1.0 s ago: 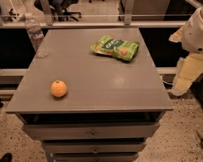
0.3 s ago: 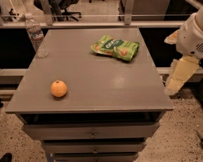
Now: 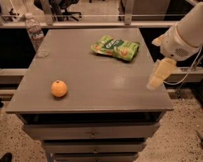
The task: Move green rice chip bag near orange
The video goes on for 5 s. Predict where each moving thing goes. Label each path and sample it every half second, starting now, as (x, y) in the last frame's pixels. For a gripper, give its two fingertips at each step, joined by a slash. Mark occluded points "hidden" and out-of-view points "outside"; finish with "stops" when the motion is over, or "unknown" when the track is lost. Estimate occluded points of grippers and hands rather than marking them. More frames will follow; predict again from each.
green rice chip bag: (115, 48) (115, 48) (115, 48) (115, 48) (115, 47) (116, 45) (120, 40) (110, 40) (96, 40) (87, 48) (82, 59)
robot gripper: (150, 88)/(152, 43) (128, 74)/(136, 36) (114, 65)/(126, 32) (111, 61)/(124, 33) (112, 56)/(120, 39) (114, 50)/(119, 41) (119, 42)/(123, 34) (108, 42)/(113, 34) (94, 41)/(99, 33) (85, 49)/(90, 41) (80, 60)/(85, 52)

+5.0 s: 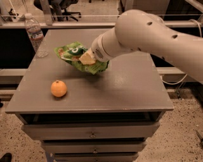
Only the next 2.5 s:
green rice chip bag: (82, 59) (81, 62) (79, 64) (77, 67) (76, 70) (76, 70)
robot gripper: (80, 60)/(85, 52) (78, 62)/(83, 55) (76, 65)/(81, 57) (73, 69)/(81, 58) (66, 76)/(85, 56) (73, 73)/(94, 51)

